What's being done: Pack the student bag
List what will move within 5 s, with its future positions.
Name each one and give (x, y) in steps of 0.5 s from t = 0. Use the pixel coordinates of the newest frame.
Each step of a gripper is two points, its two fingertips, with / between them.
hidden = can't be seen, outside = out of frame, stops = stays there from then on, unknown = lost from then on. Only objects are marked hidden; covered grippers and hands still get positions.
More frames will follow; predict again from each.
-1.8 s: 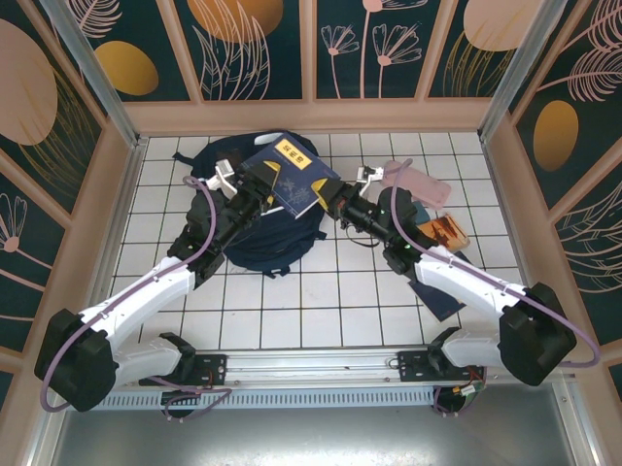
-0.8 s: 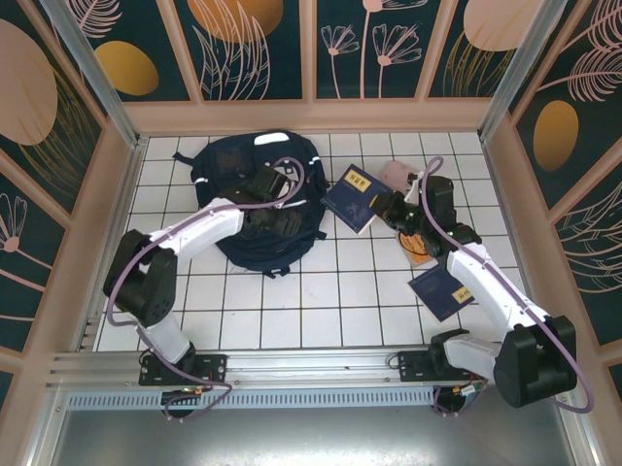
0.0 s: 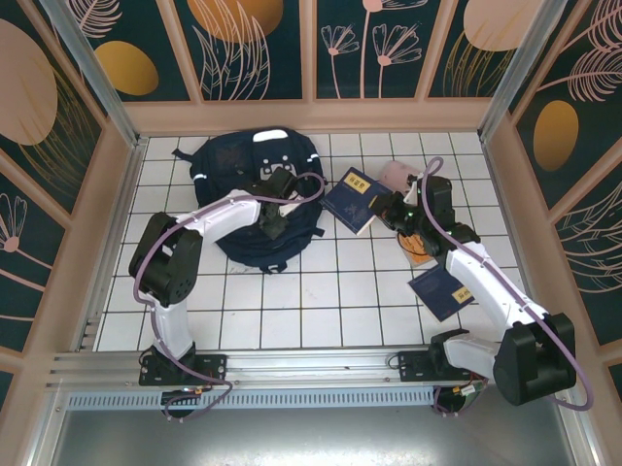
navy backpack: (258, 198) (259, 198) (268, 201) (269, 201) (270, 201) (269, 201) (260, 207) (252, 213) stops
navy book with yellow label: (356, 200) (353, 204) (330, 216) hidden hidden (277, 180) hidden hidden hidden hidden hidden
orange paperback book: (433, 240) (433, 240) (433, 240) (433, 240) (433, 240) (433, 240) (433, 240) (432, 240) (414, 244) (380, 261) (372, 265)
small teal wallet: hidden hidden (408, 216) (408, 216) (408, 216) (408, 216) (408, 216) (407, 216) (403, 212) (397, 210) (396, 210)
left gripper: (275, 236)/(272, 238) (274, 213)/(270, 215) (269, 190)/(266, 193) (270, 189)/(267, 192) (271, 188)/(268, 191) (269, 186)/(266, 189) (267, 206)/(265, 209) (273, 221)/(270, 228) (292, 218)/(290, 229) (309, 212)/(308, 224) (348, 225)/(346, 239)
right gripper: (369, 205)/(371, 210) (367, 209)/(369, 214) (348, 218)/(350, 223) (316, 203)/(318, 209) (291, 191)/(294, 199) (298, 196)/(305, 213) (345, 214)/(350, 227) (384, 215)/(387, 222) (372, 221)/(376, 229) (346, 232)/(351, 241) (373, 246)/(377, 255)

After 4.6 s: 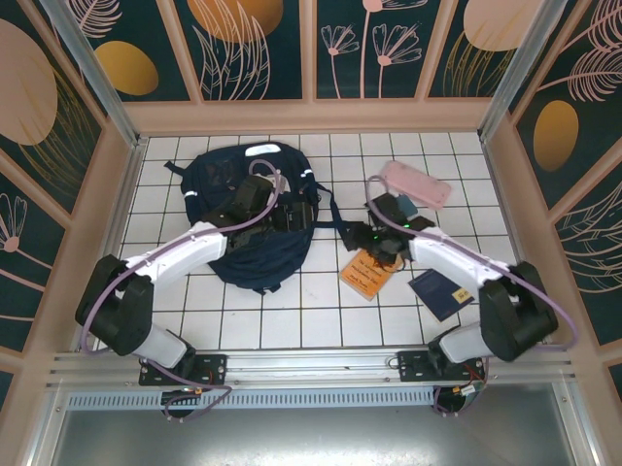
orange paperback book: (372, 265) (372, 265) (365, 261) (362, 259) (363, 258) (363, 257) (357, 244) (349, 226) (341, 209) (333, 195) (323, 182)
left gripper: (312, 211)/(311, 223) (357, 229)/(355, 243) (353, 242)/(351, 252) (352, 247)/(350, 257) (353, 247)/(351, 257) (354, 247)/(352, 257) (350, 236)/(343, 249) (345, 223)/(332, 239) (338, 210)/(323, 226) (326, 197)/(324, 203) (318, 186)/(316, 192)
right gripper: (342, 234)/(347, 244) (381, 249)/(385, 257) (373, 244)/(379, 252) (369, 241)/(375, 249) (367, 238)/(372, 245) (366, 236)/(370, 242) (363, 225)/(366, 231) (359, 212)/(363, 218) (356, 199)/(359, 205) (354, 187)/(360, 195) (353, 182)/(373, 204)

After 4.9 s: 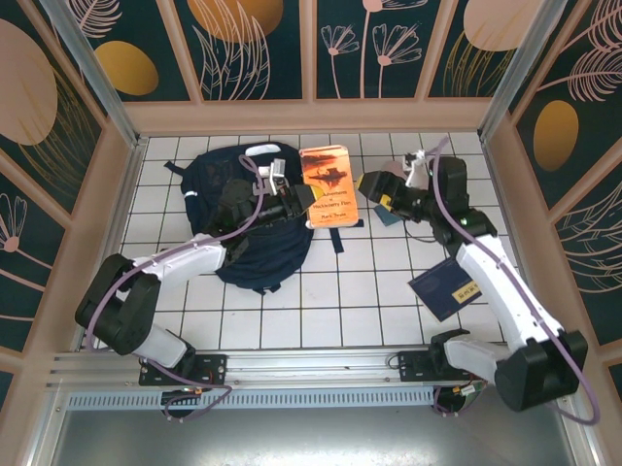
orange paperback book: (328, 187) (305, 159) (305, 161) (305, 162) (333, 181) (357, 198) (362, 205) (361, 205) (360, 207) (354, 208) (331, 215)
left gripper: (322, 191)/(320, 197) (301, 164)/(299, 172) (301, 162)/(297, 178) (300, 160)/(295, 183) (300, 191)/(295, 209) (298, 222)/(293, 234) (290, 247)/(278, 254) (281, 251)/(274, 254) (272, 240)/(269, 242) (267, 215)/(264, 217) (270, 210)/(267, 213)
right gripper: (357, 182)/(380, 203) (337, 182)/(346, 211) (328, 180)/(333, 200) (318, 179)/(321, 190) (338, 195)/(341, 203) (356, 210)/(358, 215) (361, 215)/(363, 219) (360, 215)/(362, 220) (359, 216)/(361, 221) (356, 218)/(358, 223) (341, 225)/(343, 230)

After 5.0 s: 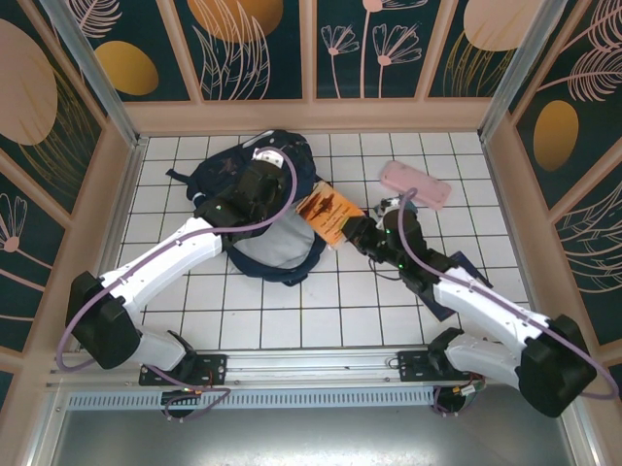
navy backpack: (259, 206) (264, 209) (267, 211) (268, 212) (267, 215) (266, 220) stops
navy book with yellow label: (450, 286) (450, 286) (450, 286) (450, 286) (450, 286) (450, 286) (450, 286) (447, 283) (401, 274) stops
left gripper: (270, 210)/(267, 213) (271, 203)/(268, 206) (271, 198)/(268, 201) (269, 197)/(266, 200) (271, 207)/(268, 210) (276, 225)/(273, 228) (297, 226)/(293, 236) (309, 221)/(304, 235) (316, 219)/(312, 232) (318, 216)/(314, 228) (324, 211)/(321, 223)
right gripper: (341, 225)/(343, 230) (312, 214)/(314, 220) (289, 206)/(292, 213) (289, 209)/(294, 222) (318, 210)/(323, 224) (365, 211)/(369, 221) (415, 230)/(420, 238) (414, 240)/(422, 250) (367, 239)/(375, 248) (408, 241)/(413, 249) (404, 259)/(410, 268)

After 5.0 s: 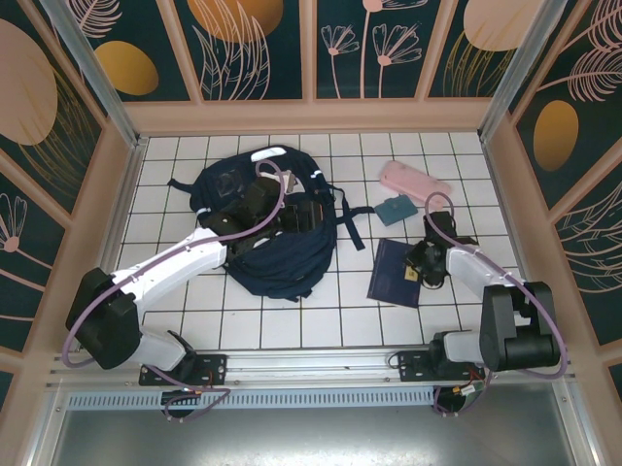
navy book with yellow label: (397, 273) (382, 272) (381, 272) (378, 271) (377, 269) (396, 266) (400, 265) (400, 265) (395, 261) stops
left gripper: (324, 211)/(321, 223) (357, 223)/(355, 238) (378, 249)/(376, 260) (377, 253)/(375, 263) (383, 251)/(381, 262) (363, 215)/(360, 228) (344, 207)/(341, 221) (340, 208)/(338, 221) stops
right gripper: (404, 259)/(410, 268) (390, 262)/(398, 272) (389, 263)/(398, 273) (392, 262)/(398, 269) (391, 258)/(396, 264) (392, 234)/(396, 241) (383, 219)/(390, 230) (399, 252)/(407, 262) (401, 262)/(407, 269) (401, 256)/(406, 262) (397, 240)/(402, 248)

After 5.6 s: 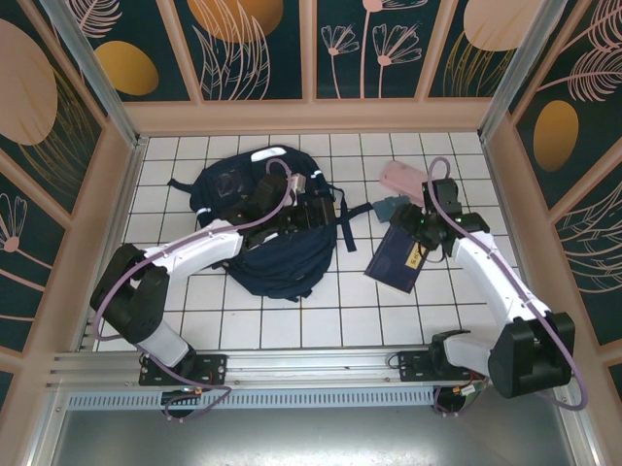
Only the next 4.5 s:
navy book with yellow label: (398, 258) (387, 264) (376, 271) (374, 272) (374, 272) (372, 272) (372, 271) (371, 271) (371, 244) (343, 223)
left gripper: (335, 206)/(334, 218) (341, 218)/(339, 230) (346, 231)/(344, 242) (360, 247)/(358, 258) (372, 263)/(370, 273) (372, 263)/(370, 273) (372, 263)/(370, 273) (374, 262)/(372, 272) (355, 232)/(351, 245) (316, 213)/(316, 225)
right gripper: (390, 218)/(397, 229) (375, 235)/(382, 245) (360, 251)/(367, 260) (384, 254)/(391, 264) (382, 265)/(391, 274) (381, 266)/(388, 273) (381, 264)/(386, 269) (380, 261)/(384, 266) (375, 233)/(378, 239) (352, 209)/(355, 215)

